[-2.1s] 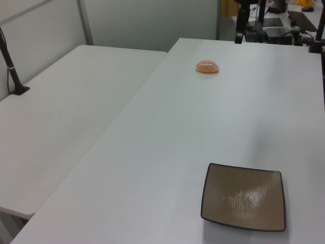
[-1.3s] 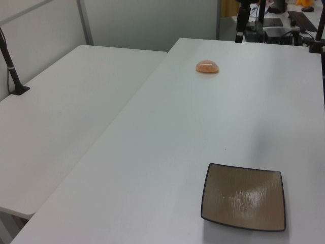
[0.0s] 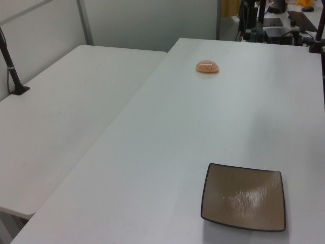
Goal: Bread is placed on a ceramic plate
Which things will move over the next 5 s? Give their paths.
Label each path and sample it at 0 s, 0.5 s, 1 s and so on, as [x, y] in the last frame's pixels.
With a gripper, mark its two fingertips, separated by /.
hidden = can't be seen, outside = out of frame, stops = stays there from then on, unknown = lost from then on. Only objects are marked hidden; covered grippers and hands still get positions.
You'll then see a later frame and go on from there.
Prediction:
oval bread roll: [207, 67] [207, 67] [207, 67] [207, 67] [207, 67] [207, 67] [207, 67] [207, 68] [206, 67] [207, 56] [221, 40]
gripper: [241, 31]/[246, 39] [237, 30]/[239, 38] [225, 28]/[223, 38] [216, 32]/[211, 41] [208, 45]/[203, 55] [208, 53]/[202, 63] [209, 60]/[203, 70] [210, 63]/[204, 72] [207, 66]/[205, 70] [207, 55]/[205, 58] [220, 40]/[218, 43]

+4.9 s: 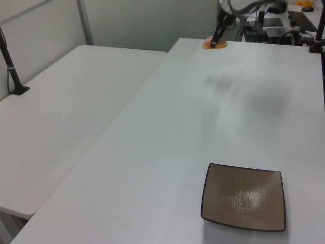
oval bread roll: [214, 43] [241, 33] [265, 39] [262, 61] [265, 92] [259, 148] [247, 182] [243, 196] [243, 199] stops
gripper: [215, 44]/[213, 47] [240, 34]/[240, 36] [263, 41]/[265, 43] [261, 63]/[263, 65] [263, 90]/[265, 95] [260, 146]/[261, 154] [243, 181]/[243, 191] [242, 189]/[241, 205] [242, 183]/[242, 206] [236, 134]/[231, 153] [249, 74]/[237, 87]

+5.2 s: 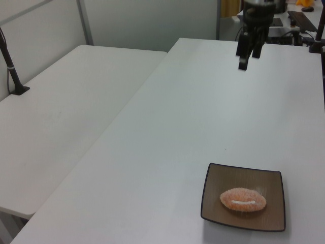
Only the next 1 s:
gripper: [255, 59]/[242, 70] [262, 32]/[254, 40] [248, 32]/[243, 40]

